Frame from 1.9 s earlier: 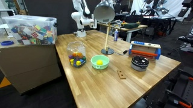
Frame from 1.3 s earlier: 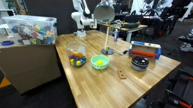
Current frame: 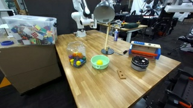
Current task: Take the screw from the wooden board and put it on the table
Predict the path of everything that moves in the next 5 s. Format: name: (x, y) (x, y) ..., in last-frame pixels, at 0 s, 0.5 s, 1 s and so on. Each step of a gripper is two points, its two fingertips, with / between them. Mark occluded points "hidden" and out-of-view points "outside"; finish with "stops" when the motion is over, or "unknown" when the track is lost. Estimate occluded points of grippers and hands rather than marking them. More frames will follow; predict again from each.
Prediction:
black robot gripper: (153, 29)/(165, 32) (149, 32)/(161, 35) (149, 33)/(161, 35) (148, 36)/(161, 38) (148, 39)/(161, 41) (147, 40)/(160, 42) (147, 41)/(160, 43) (147, 43)/(159, 45) (146, 44)/(158, 45) (146, 44)/(158, 45) (146, 44)/(156, 45)

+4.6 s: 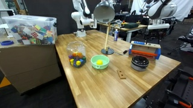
dark gray toy screw: (149, 45) (150, 45) (151, 45) (152, 44) (152, 42) (153, 38) (153, 37) (149, 39) (141, 42) (129, 43) (126, 47)
black robot gripper: (146, 44)/(158, 45) (146, 44)/(156, 45) (149, 44)/(153, 45) (151, 44)/(153, 44) (151, 41)/(154, 42) (152, 37)/(155, 37) (153, 35)/(155, 36) (149, 37)/(151, 38) (141, 40)/(143, 41) (128, 41)/(131, 42) (125, 46)/(127, 46)

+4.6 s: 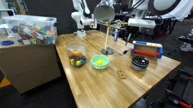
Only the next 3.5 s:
dark gray toy screw: (127, 43) (126, 48) (124, 53) (123, 58) (123, 60) (121, 61) (119, 62) (119, 62)
black robot gripper: (126, 41)/(128, 42) (125, 47)/(127, 47) (123, 52)/(126, 53) (122, 58)/(125, 58) (122, 59)/(124, 59) (120, 59)/(126, 60) (119, 56)/(129, 57) (119, 54)/(130, 55)

